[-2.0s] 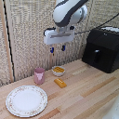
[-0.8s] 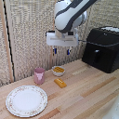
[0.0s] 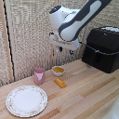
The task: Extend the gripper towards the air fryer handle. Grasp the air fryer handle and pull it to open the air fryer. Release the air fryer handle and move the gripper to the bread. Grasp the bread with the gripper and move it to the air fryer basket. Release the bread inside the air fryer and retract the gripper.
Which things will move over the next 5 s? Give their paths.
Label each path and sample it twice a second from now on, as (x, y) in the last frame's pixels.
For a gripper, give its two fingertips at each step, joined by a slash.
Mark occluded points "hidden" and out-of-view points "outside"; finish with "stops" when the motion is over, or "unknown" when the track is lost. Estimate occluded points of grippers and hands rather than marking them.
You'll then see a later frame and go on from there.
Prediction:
gripper: (71, 53)/(62, 51) (75, 52)/(68, 49) (81, 52)/(74, 49) (87, 55)/(80, 52) (92, 56)/(85, 53) (95, 57)/(88, 54) (97, 58)/(89, 56) (102, 57)/(93, 55) (100, 58)/(93, 56) (98, 56)/(94, 55) (96, 58)/(92, 57)

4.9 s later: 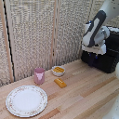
black air fryer basket: (101, 58) (100, 59) (99, 59) (98, 60) (96, 61) (93, 62) (91, 63) stops
gripper: (97, 57)/(93, 56) (95, 58)/(91, 58) (93, 59)/(89, 58) (91, 60)/(87, 59) (88, 61)/(85, 60) (84, 63)/(81, 61) (80, 65)/(77, 64) (81, 66)/(76, 64) (81, 55)/(74, 53) (80, 51)/(71, 50) (78, 54)/(68, 53)

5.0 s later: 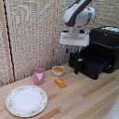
golden bread roll: (60, 83) (60, 83) (60, 83) (60, 83) (60, 83) (60, 83) (60, 83) (60, 73) (59, 64) (64, 57) (72, 51)
gripper: (78, 54)/(68, 53) (72, 57)/(62, 56) (70, 62)/(59, 63) (70, 72)/(60, 74) (68, 80)/(58, 83) (66, 81)/(57, 84) (65, 83)/(60, 85) (65, 79)/(59, 80) (64, 64)/(58, 66) (65, 54)/(59, 55) (75, 49)/(68, 49)

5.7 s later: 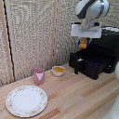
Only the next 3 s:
golden bread roll: (84, 44) (89, 44) (87, 47) (87, 51) (87, 55) (87, 57) hidden
gripper: (86, 46)/(80, 45) (92, 45)/(85, 45) (90, 49)/(84, 48) (91, 53)/(84, 52) (88, 59)/(82, 58) (90, 60)/(84, 59) (89, 61)/(81, 60)

